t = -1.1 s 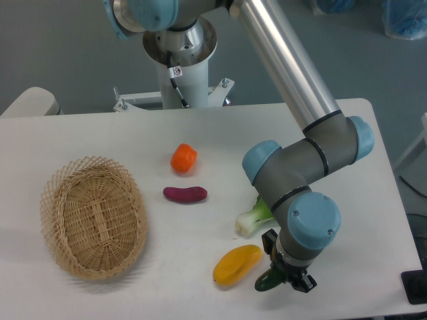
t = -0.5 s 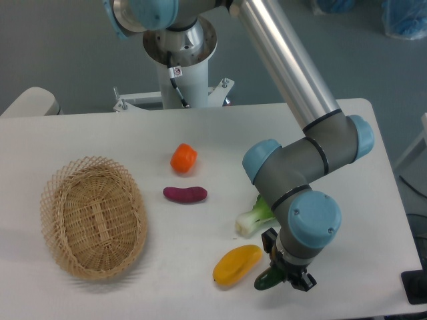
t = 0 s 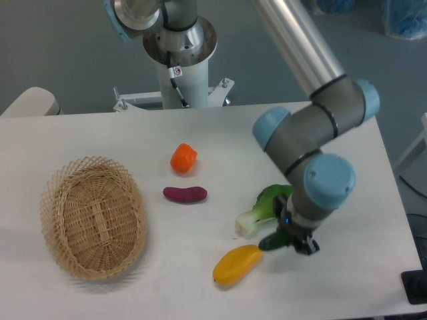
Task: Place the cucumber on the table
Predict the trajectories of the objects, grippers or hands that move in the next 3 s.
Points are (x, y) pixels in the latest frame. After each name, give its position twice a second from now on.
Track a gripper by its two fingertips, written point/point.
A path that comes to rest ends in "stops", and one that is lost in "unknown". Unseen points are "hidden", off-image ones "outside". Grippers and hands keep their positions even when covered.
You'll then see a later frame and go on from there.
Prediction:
dark green cucumber: (290, 237) (303, 189) (283, 167) (261, 158) (252, 156) stops
gripper: (287, 241)/(285, 237) (291, 194)/(290, 190) (274, 170)/(274, 166) (252, 161)/(253, 156) (238, 166)/(243, 136) (261, 177)/(264, 145) (295, 218)/(288, 183)

